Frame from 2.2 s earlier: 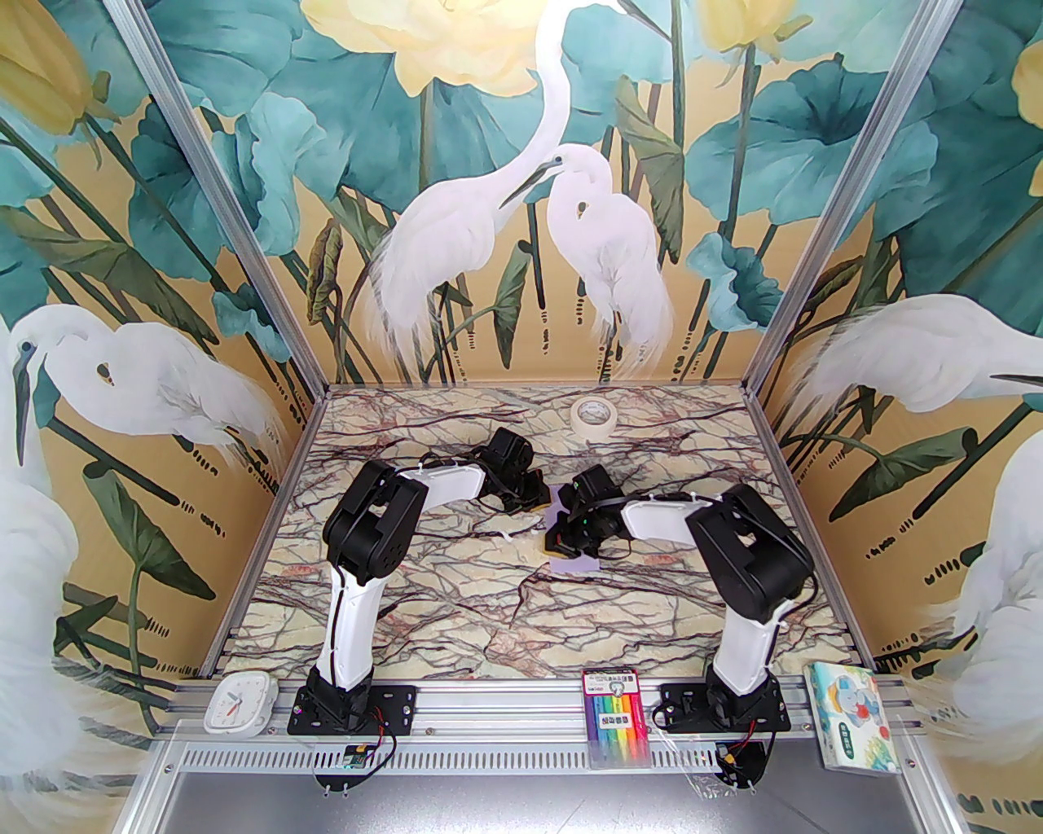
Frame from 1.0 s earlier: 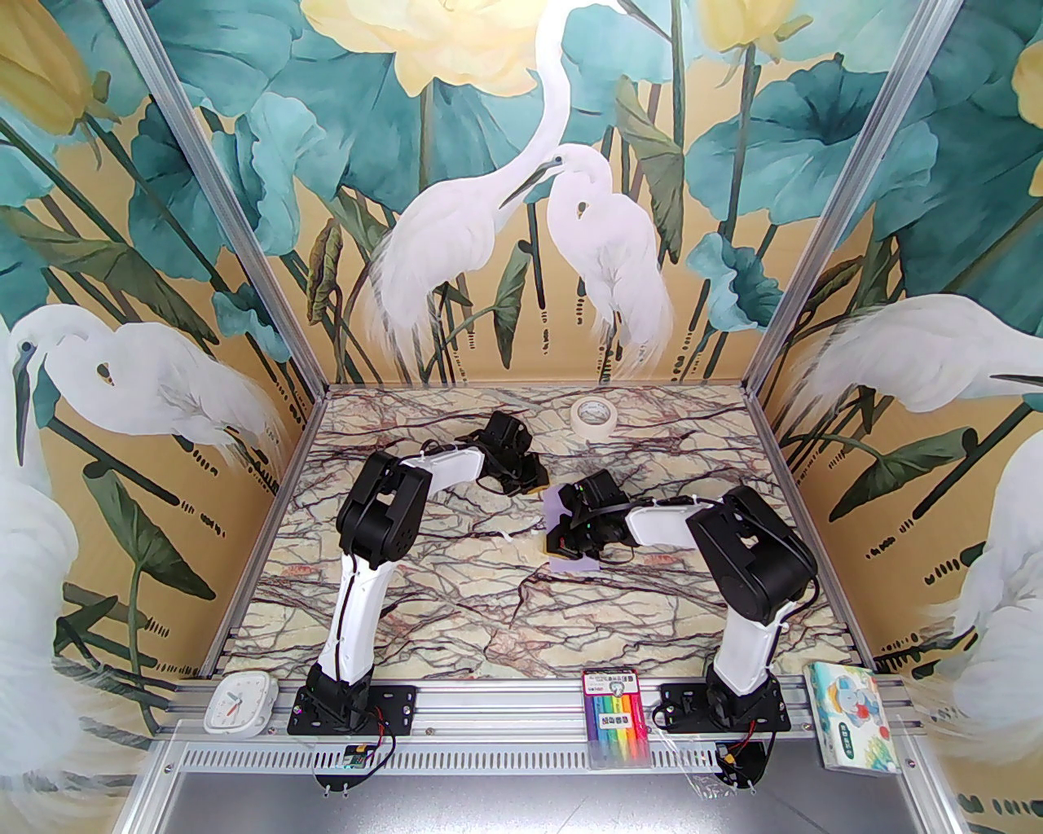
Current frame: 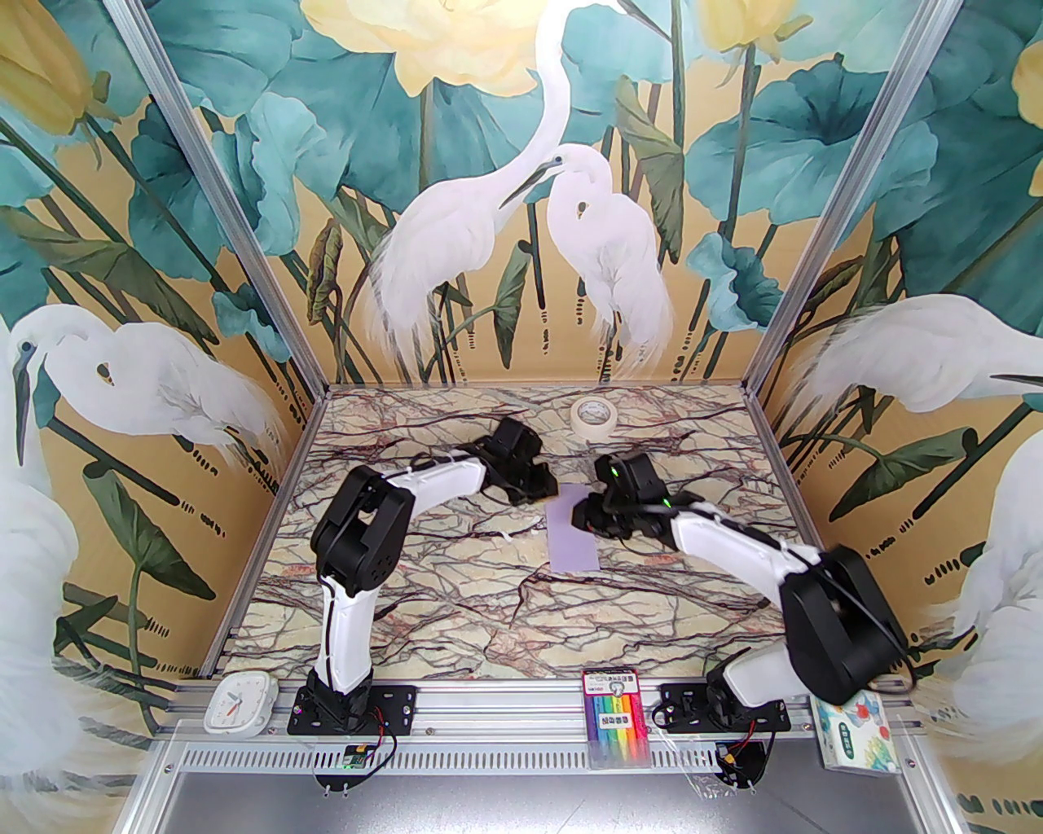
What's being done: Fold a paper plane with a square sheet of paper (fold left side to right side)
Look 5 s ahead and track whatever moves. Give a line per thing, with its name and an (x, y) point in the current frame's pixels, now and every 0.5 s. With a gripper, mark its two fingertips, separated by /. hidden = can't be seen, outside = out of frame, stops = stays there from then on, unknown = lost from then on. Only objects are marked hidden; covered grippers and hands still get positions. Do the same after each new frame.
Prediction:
left gripper: (557, 497)/(556, 492) (559, 509)/(557, 504) (560, 522)/(559, 517) (561, 525)/(559, 520) (561, 525)/(559, 520) (562, 519)/(560, 514) (558, 494)/(556, 489) (556, 498)/(554, 493) stops
right gripper: (572, 526)/(574, 521) (579, 542)/(581, 537) (585, 559)/(588, 552) (586, 561)/(589, 555) (582, 555)/(585, 550) (582, 548)/(585, 543) (582, 550)/(585, 545) (581, 551)/(584, 546) (578, 556)/(581, 551) stops

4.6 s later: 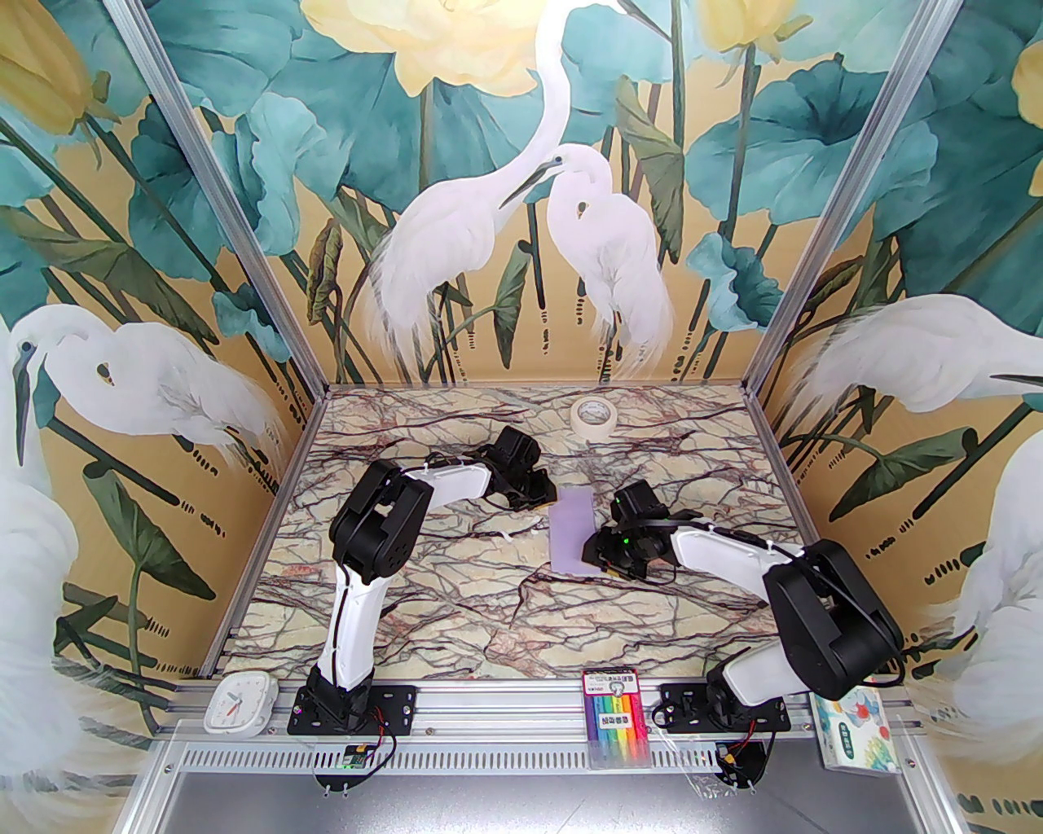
right gripper: (582, 562)/(585, 557) (577, 556)/(581, 551) (575, 549)/(578, 544) (576, 551)/(580, 546) (572, 542)/(577, 538) (569, 534)/(574, 529) stops

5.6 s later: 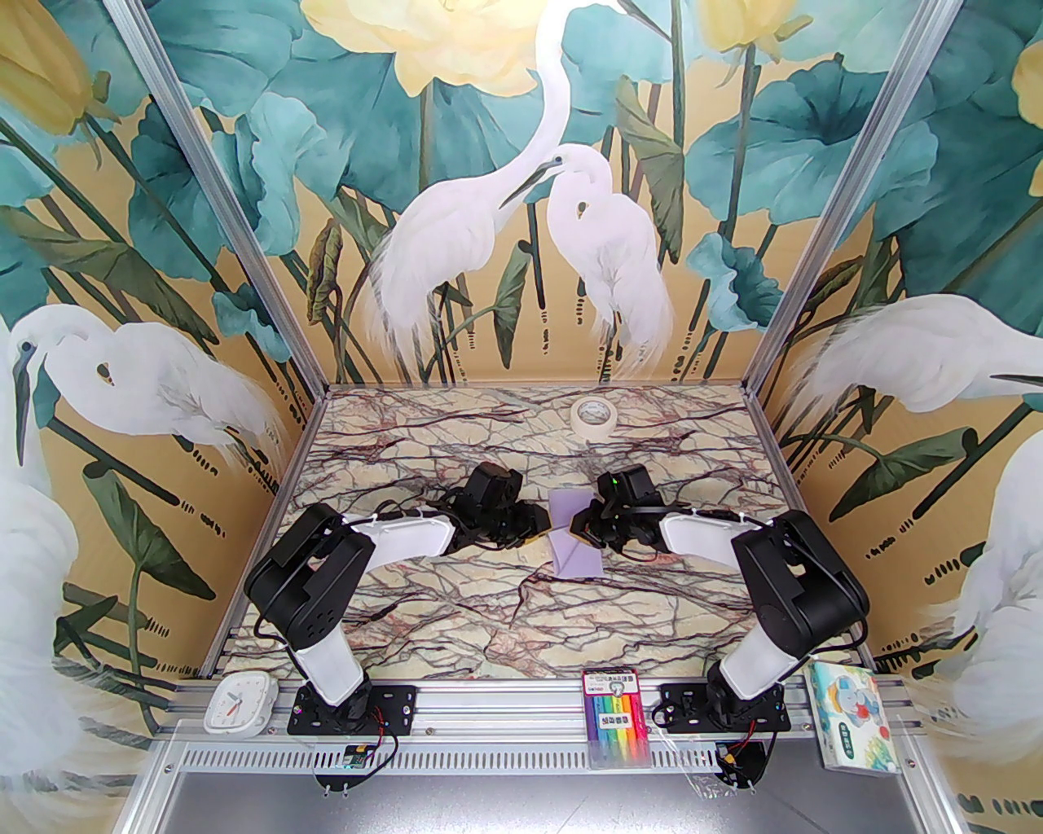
right gripper: (569, 533)/(574, 528) (569, 533)/(574, 528) (569, 533)/(574, 528) (569, 533)/(574, 528) (566, 542)/(571, 537) (562, 550)/(567, 545) (556, 556)/(559, 552) (554, 562)/(557, 557) stops

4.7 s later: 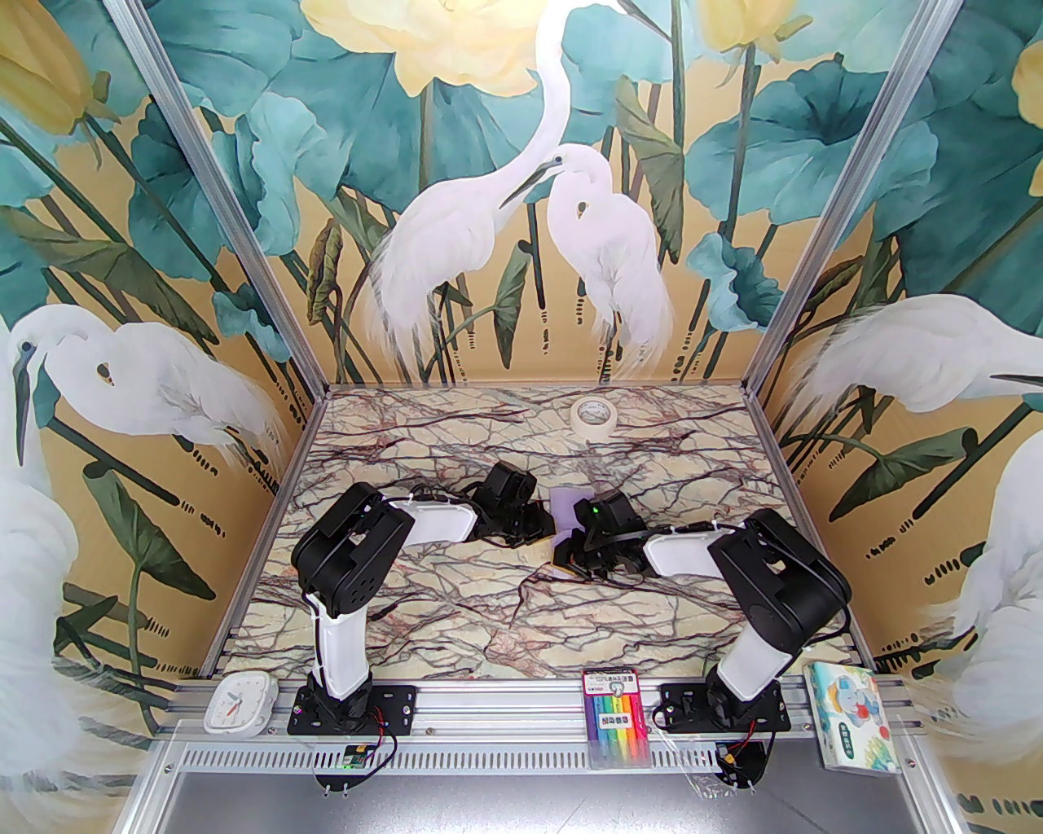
right gripper: (551, 565)/(554, 560) (551, 567)/(554, 562) (551, 568)/(554, 564) (547, 571)/(550, 566) (543, 577)/(547, 571) (556, 561)/(559, 555) (566, 549)/(569, 544) stops

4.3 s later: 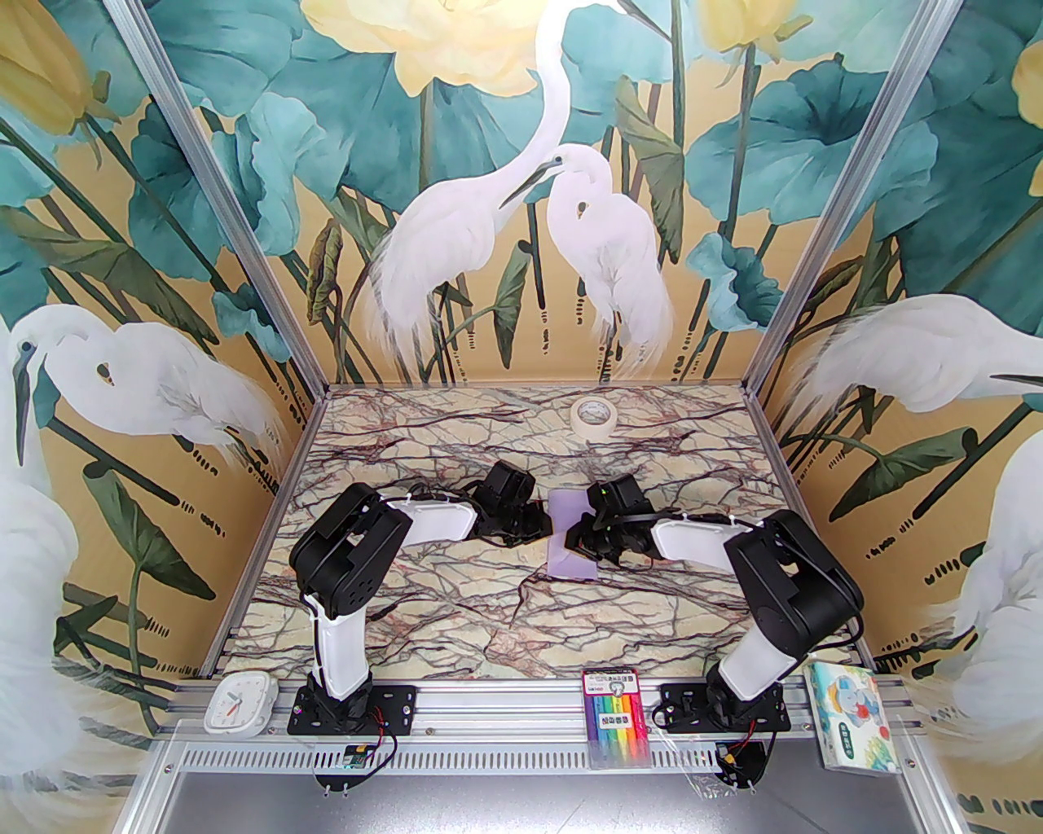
left gripper: (554, 536)/(552, 531) (553, 537)/(552, 532) (553, 537)/(551, 532) (552, 538)/(551, 533) (552, 538)/(551, 533) (552, 538)/(551, 533) (552, 538)/(551, 533) (552, 538)/(551, 533) (555, 534)/(554, 529) (563, 542)/(562, 537) (563, 559)/(562, 554)

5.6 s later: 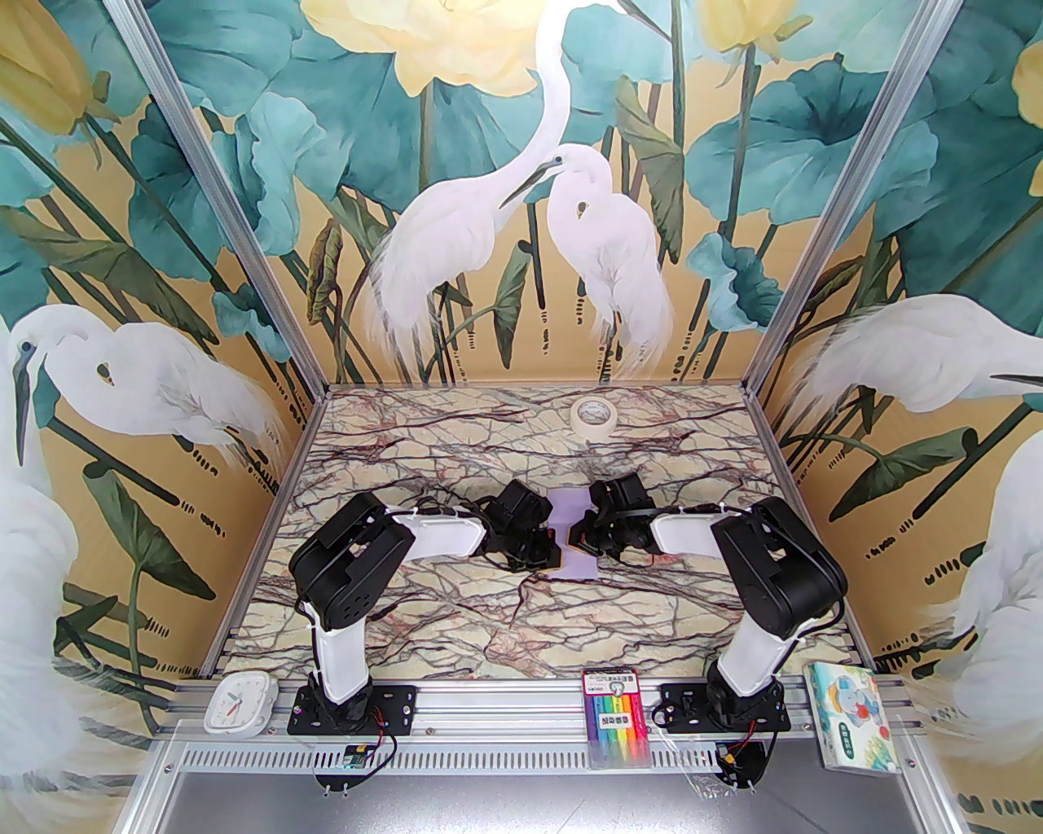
left gripper: (561, 568)/(559, 564) (561, 568)/(559, 564) (561, 569)/(559, 564) (563, 568)/(561, 563) (569, 562)/(567, 557) (570, 561)/(568, 556) (550, 582)/(550, 577) (558, 543)/(557, 538) (568, 507)/(566, 502) (567, 508)/(566, 503) (564, 525)/(562, 519)
right gripper: (569, 546)/(572, 541) (585, 537)/(588, 532) (593, 528)/(596, 523) (590, 526)/(594, 521) (583, 534)/(586, 529) (577, 541)/(580, 536) stops

